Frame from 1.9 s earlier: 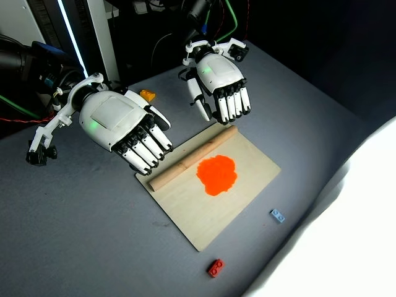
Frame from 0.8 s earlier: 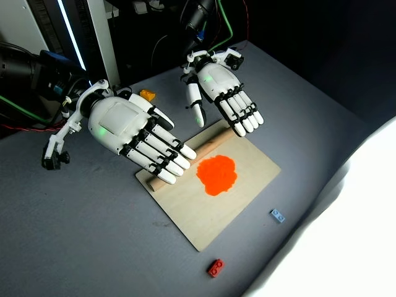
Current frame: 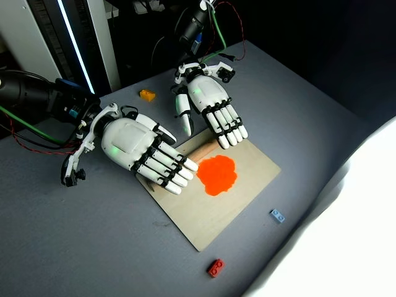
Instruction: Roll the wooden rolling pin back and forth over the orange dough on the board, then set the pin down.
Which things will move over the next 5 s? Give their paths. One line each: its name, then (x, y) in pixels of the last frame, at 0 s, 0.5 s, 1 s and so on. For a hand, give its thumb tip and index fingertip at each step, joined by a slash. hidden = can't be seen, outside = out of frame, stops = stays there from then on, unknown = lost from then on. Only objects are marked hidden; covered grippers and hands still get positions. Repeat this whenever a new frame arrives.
wooden rolling pin: (194, 158) (194, 158) (194, 158) (194, 158) (194, 158) (196, 160) (197, 162) (200, 165) (202, 168) (206, 170) (210, 173)
left robot hand: (174, 142)/(197, 168) (179, 146)/(200, 171) (182, 148)/(205, 172) (184, 151)/(208, 174) (187, 154)/(210, 178) (189, 155)/(213, 179) (192, 157)/(215, 180) (195, 159)/(218, 185) (197, 164)/(220, 191) (200, 168)/(222, 196) (203, 171)/(225, 200)
right robot hand: (189, 135)/(226, 148) (196, 139)/(233, 151) (195, 142)/(233, 153) (192, 144)/(230, 155) (194, 146)/(231, 158) (197, 147)/(234, 158) (198, 149)/(235, 161) (199, 152)/(236, 164) (200, 154)/(239, 166) (202, 156)/(241, 169) (204, 159)/(243, 171)

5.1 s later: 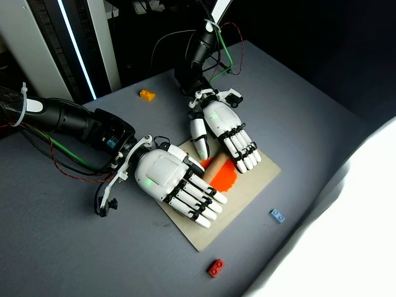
wooden rolling pin: (210, 173) (213, 175) (216, 178) (218, 180) (219, 180) (221, 182) (223, 184) (225, 186) (227, 188) (228, 190) (230, 192)
left robot hand: (204, 172)/(226, 201) (206, 174)/(228, 204) (209, 176)/(231, 207) (212, 178)/(233, 210) (213, 178)/(234, 210) (213, 180)/(234, 212) (213, 181)/(235, 215) (213, 183)/(235, 217) (214, 185)/(236, 219) (215, 188)/(238, 222) (217, 191)/(239, 225)
right robot hand: (205, 159)/(244, 172) (208, 161)/(248, 174) (212, 163)/(251, 176) (215, 166)/(255, 179) (218, 167)/(258, 181) (220, 170)/(261, 184) (223, 172)/(264, 186) (226, 175)/(268, 189) (229, 177)/(270, 191) (231, 179)/(272, 194) (233, 181)/(273, 196)

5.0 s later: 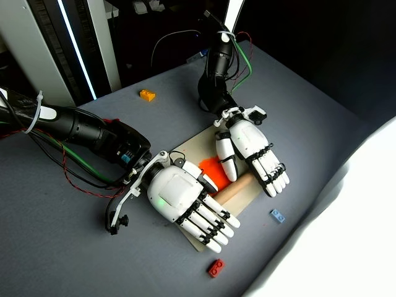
wooden rolling pin: (230, 192) (232, 194) (232, 195) (231, 194) (230, 193) (226, 190) (223, 188) (219, 185) (216, 184) (213, 183) (208, 181)
left robot hand: (217, 191)/(239, 225) (217, 192)/(239, 227) (218, 193)/(239, 227) (218, 192)/(237, 226) (218, 190)/(234, 223) (217, 184)/(233, 218) (214, 181)/(231, 215) (212, 178)/(229, 212) (209, 177)/(227, 211) (206, 177)/(223, 210) (202, 176)/(219, 208)
right robot hand: (233, 181)/(273, 196) (237, 182)/(277, 197) (238, 182)/(277, 198) (237, 180)/(273, 196) (236, 176)/(267, 193) (231, 169)/(262, 185) (226, 165)/(257, 180) (221, 160)/(252, 176) (218, 157)/(249, 173) (215, 155)/(247, 170) (211, 151)/(242, 166)

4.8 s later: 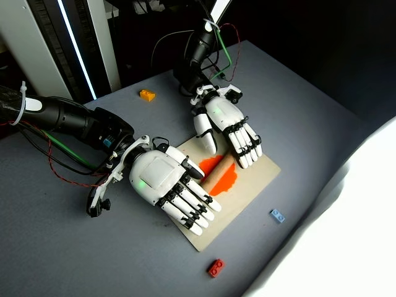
wooden rolling pin: (210, 182) (205, 180) (202, 178) (199, 177) (197, 176) (194, 173) (191, 170) (189, 168) stops
left robot hand: (204, 177)/(220, 209) (200, 174)/(217, 206) (197, 174)/(213, 206) (193, 173)/(210, 204) (191, 170)/(208, 201) (187, 168)/(204, 199) (182, 167)/(199, 198) (180, 165)/(197, 196) stops
right robot hand: (213, 153)/(245, 168) (206, 148)/(238, 163) (205, 147)/(236, 161) (204, 145)/(234, 160) (203, 143)/(232, 158) (200, 140)/(230, 155) (199, 138)/(228, 152) (197, 135)/(226, 150) (195, 134)/(224, 148) (196, 135)/(225, 149) (196, 135)/(227, 150)

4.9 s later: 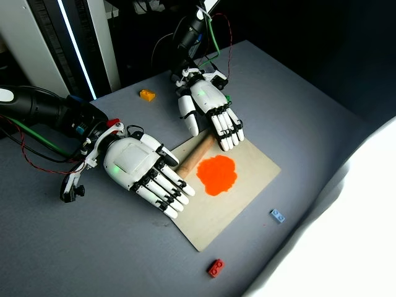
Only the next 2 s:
left robot hand: (178, 164)/(194, 194) (183, 163)/(200, 195) (187, 161)/(205, 196) (194, 168)/(218, 207) (205, 147)/(232, 185)
right robot hand: (196, 135)/(226, 150) (199, 134)/(231, 151) (203, 133)/(236, 152) (193, 120)/(221, 148) (162, 98)/(180, 125)

